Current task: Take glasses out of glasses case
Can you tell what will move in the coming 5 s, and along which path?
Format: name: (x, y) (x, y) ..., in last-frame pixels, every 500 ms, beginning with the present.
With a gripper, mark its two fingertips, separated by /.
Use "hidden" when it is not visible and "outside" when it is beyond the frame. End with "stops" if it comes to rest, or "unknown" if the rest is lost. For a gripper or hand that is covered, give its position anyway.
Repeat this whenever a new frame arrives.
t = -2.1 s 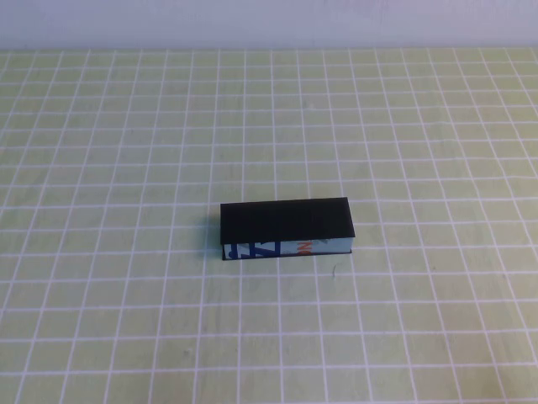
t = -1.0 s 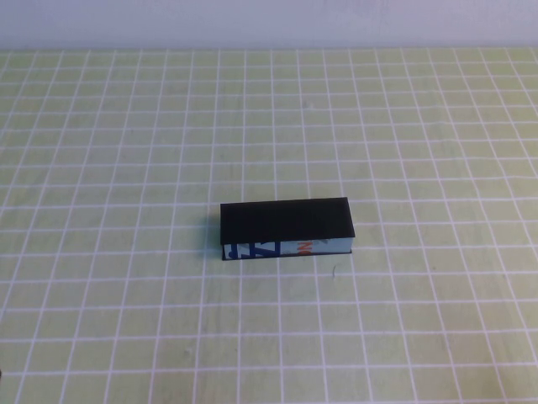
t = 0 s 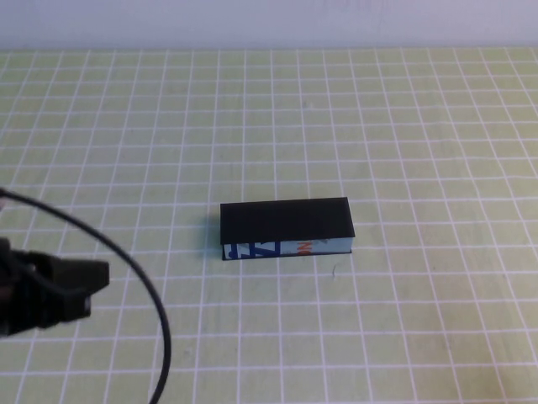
robot's left gripper: (97, 279)/(97, 279) (144, 186)/(144, 186) (158, 189)/(158, 189) (184, 162)/(184, 162) (239, 162)/(239, 162) (258, 173)/(258, 173) (260, 191)/(261, 191) (261, 198)/(261, 198) stops
robot's right gripper: outside outside outside outside (535, 301)/(535, 301) (383, 267)/(383, 267) (319, 234)/(319, 234) (306, 239)/(309, 223) (300, 241)/(303, 219) (302, 237)/(303, 215) (302, 224)/(302, 220)

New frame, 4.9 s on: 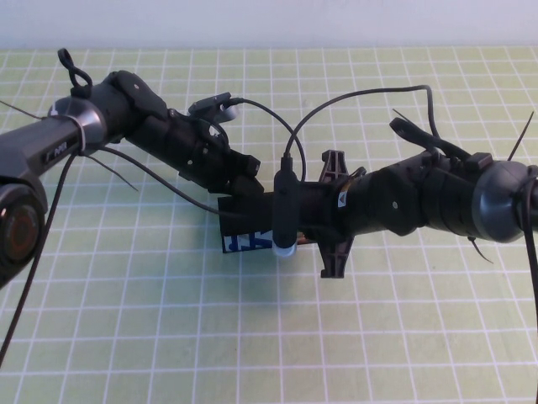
black glasses case with blue printed side: (283, 220) (282, 220) (279, 219) (277, 217) (276, 217) (276, 217) (277, 217) (277, 217) (277, 198) (277, 202) (277, 209)
robot's left gripper: (261, 198)/(261, 198) (254, 181)/(254, 181) (227, 129)/(227, 129) (248, 223)/(248, 223) (250, 206)/(250, 206) (245, 211)/(245, 211) (246, 211)/(246, 211) (246, 211)/(246, 211) (249, 216)/(249, 216) stops
robot's right gripper: (302, 226)/(302, 220) (300, 207)/(300, 206) (295, 197)/(295, 196) (293, 193)/(293, 192) (292, 192)/(292, 192) (288, 194)/(292, 178) (262, 205)/(265, 201) (285, 219)/(285, 219) (293, 148)/(293, 148) (284, 169)/(284, 169) (284, 175)/(284, 175)

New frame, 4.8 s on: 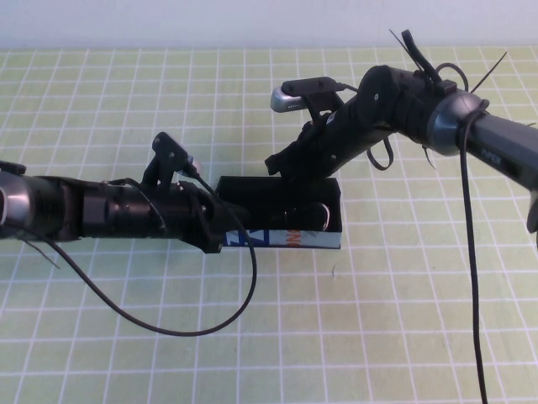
black glasses case with blue printed side: (277, 211) (277, 206) (277, 200) (277, 200) (277, 200) (277, 199) (276, 199) (275, 200) (274, 201) (281, 204) (286, 205)
black-framed glasses: (281, 218) (280, 220) (280, 222) (280, 222) (280, 221) (280, 219) (280, 218) (279, 219) (279, 220) (283, 210) (326, 151)
robot's left gripper: (249, 218)/(249, 218) (251, 196)/(251, 196) (240, 189)/(240, 189) (215, 189)/(215, 189) stops
robot's right gripper: (284, 180)/(285, 180) (285, 150)/(285, 150) (263, 220)/(263, 220) (277, 222)/(280, 200) (275, 220)/(278, 198) (273, 217)/(275, 195) (279, 226)/(280, 204) (277, 229)/(278, 206) (274, 221)/(275, 213) (279, 220)/(279, 218) (286, 148)/(287, 146)

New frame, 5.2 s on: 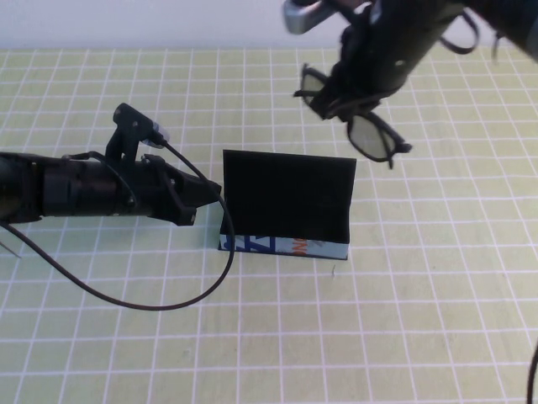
black-framed glasses: (352, 116) (409, 221) (405, 230) (403, 236) stops
robot's left gripper: (219, 191)/(219, 191) (220, 191)/(220, 191) (224, 191)/(224, 191) (218, 156)/(218, 156) (140, 55)/(140, 55) (1, 209)/(1, 209) (14, 333)/(14, 333) stops
robot's right gripper: (343, 110)/(346, 108) (404, 204)/(406, 204) (385, 232)/(395, 233) (399, 209)/(422, 209) (494, 242)/(498, 242) outside outside outside outside outside outside

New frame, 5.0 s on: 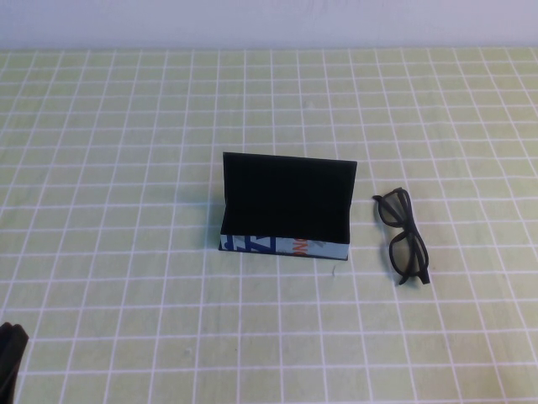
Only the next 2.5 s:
robot's left gripper: (16, 334)/(16, 334) outside outside stops

